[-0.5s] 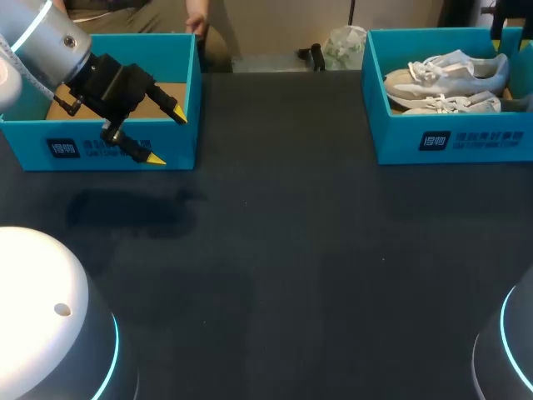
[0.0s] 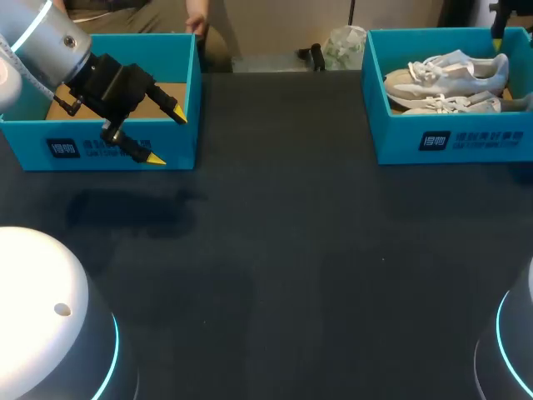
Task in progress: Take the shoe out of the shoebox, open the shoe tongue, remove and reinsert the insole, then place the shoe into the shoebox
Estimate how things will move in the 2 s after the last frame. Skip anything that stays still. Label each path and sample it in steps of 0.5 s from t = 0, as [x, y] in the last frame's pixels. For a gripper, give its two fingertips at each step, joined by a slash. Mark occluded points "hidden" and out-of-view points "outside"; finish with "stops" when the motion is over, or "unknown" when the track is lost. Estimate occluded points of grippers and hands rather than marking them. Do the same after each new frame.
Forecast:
robot's left gripper: [182, 125]/[164, 163] [176, 115]/[165, 151] [150, 104]/[158, 133] [139, 110]/[164, 126] [131, 109]/[166, 113]
robot's right gripper: [499, 50]/[531, 49] [492, 59]/outside [492, 71]/outside [488, 85]/[531, 86] [480, 102]/[525, 100]

